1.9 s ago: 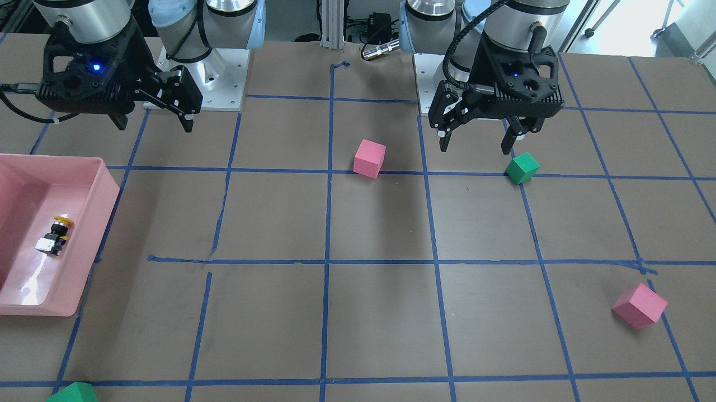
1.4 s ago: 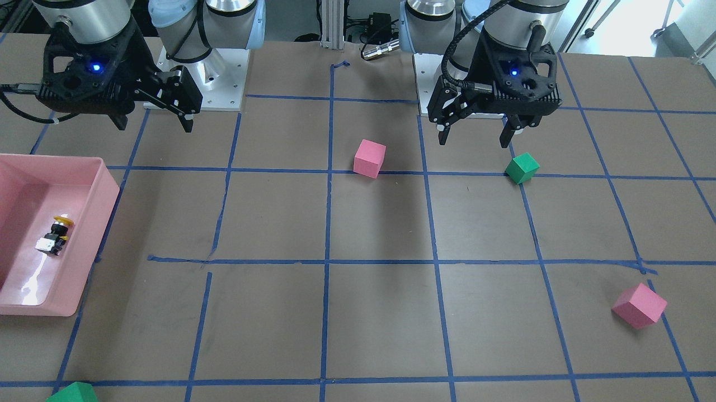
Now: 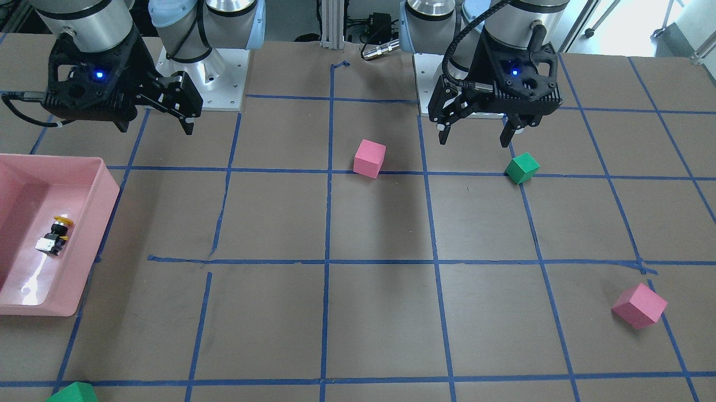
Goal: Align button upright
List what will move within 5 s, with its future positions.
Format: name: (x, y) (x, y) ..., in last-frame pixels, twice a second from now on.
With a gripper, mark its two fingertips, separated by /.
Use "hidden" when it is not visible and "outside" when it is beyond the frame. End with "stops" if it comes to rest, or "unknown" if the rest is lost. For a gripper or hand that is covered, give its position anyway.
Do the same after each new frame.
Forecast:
yellow-capped black push button: (54, 236) (54, 236) (54, 236) (54, 236) (54, 236) (54, 236) (54, 236) (54, 236) (52, 235) (47, 233) (40, 230)
robot's right gripper: (189, 130)/(130, 128) (173, 138)/(113, 133) (105, 156)/(48, 144) (40, 182)/outside (32, 209)/outside (48, 229)/outside (50, 238)/(5, 231) (51, 242)/(6, 237) (56, 244)/(13, 239) (52, 243)/(31, 241) (47, 242)/(28, 240)

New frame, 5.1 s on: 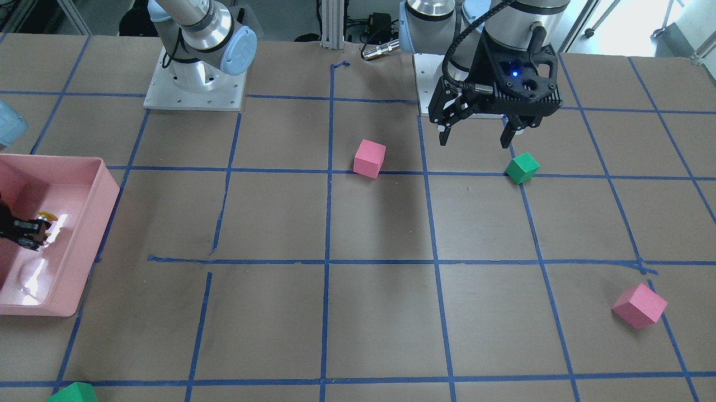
yellow-capped black push button: (38, 230) (16, 213) hidden hidden hidden hidden hidden hidden hidden (340, 290) (340, 290)
robot's right gripper: (42, 240)/(23, 239) (19, 225)/outside (19, 223)/outside (153, 249)/(129, 252) (268, 271)/(248, 275) (322, 285)/(303, 288) (346, 293)/(328, 295) (349, 298)/(331, 301) (347, 294)/(327, 297) (355, 282)/(312, 290) (311, 258)/(263, 266)

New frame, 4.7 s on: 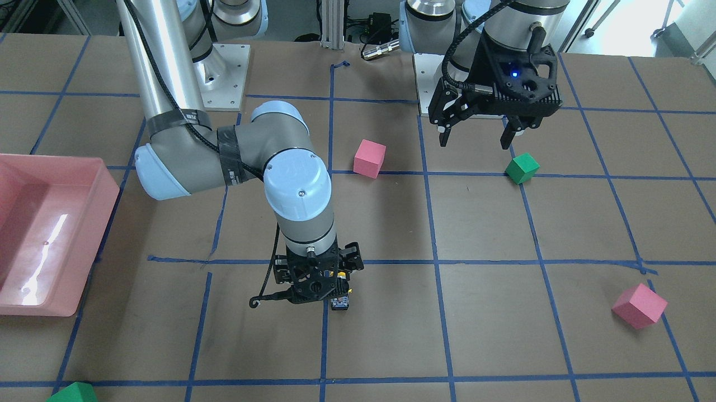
robot's left gripper: (500, 145)/(444, 143) (500, 148)/(444, 146) (491, 183)/(436, 181) (473, 220)/(423, 218) (439, 244)/(393, 243) (400, 259)/(356, 258) (373, 264)/(332, 260) (368, 272)/(327, 269) (374, 274)/(334, 276) (363, 278)/(324, 277) (357, 281)/(321, 279)
robot's right gripper: (347, 275)/(302, 283) (278, 243)/(228, 250) (234, 181)/(180, 184) (231, 158)/(176, 161) (227, 152)/(171, 155) (220, 154)/(165, 156) (211, 155)/(155, 158) (210, 154)/(155, 157) (212, 154)/(156, 157) (205, 146)/(150, 147) (198, 139)/(142, 139)

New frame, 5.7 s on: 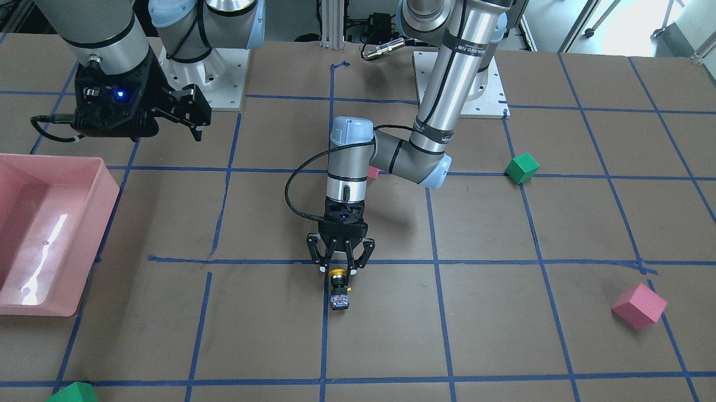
yellow-capped black push button: (340, 290) (340, 295) (336, 283) (332, 269) (328, 260) stops
robot's left gripper: (347, 284)/(329, 283) (347, 289)/(328, 288) (349, 282)/(330, 283) (335, 259)/(318, 266) (332, 251)/(320, 263) (321, 250)/(311, 263) (326, 248)/(317, 261) (330, 242)/(317, 261) (340, 237)/(318, 266) (385, 243)/(356, 263) (460, 222)/(415, 224)

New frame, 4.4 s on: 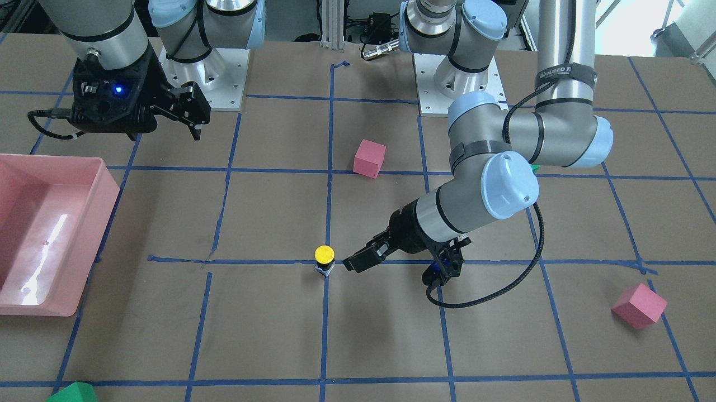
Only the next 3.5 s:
robot's left gripper: (375, 242)/(347, 264) (445, 228)/(402, 233) (506, 178)/(452, 177) (518, 152)/(459, 149) (506, 156)/(448, 149) (499, 155)/(443, 148) (501, 146)/(445, 141) (499, 137)/(444, 134)

